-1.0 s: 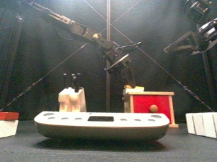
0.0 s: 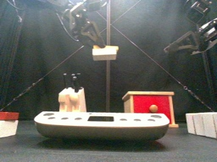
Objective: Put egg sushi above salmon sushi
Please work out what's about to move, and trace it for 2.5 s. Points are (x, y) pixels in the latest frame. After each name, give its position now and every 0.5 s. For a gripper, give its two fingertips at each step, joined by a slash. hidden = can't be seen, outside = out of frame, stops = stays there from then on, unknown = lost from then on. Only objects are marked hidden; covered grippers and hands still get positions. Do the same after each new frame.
yellow and white egg sushi: (105, 53) (73, 51) (49, 78) (33, 98) (29, 110) (27, 120)
left gripper: (102, 48)/(105, 46) (67, 46)/(71, 43) (45, 72)/(50, 69) (30, 92)/(37, 90) (25, 105)/(33, 104) (23, 108)/(31, 109)

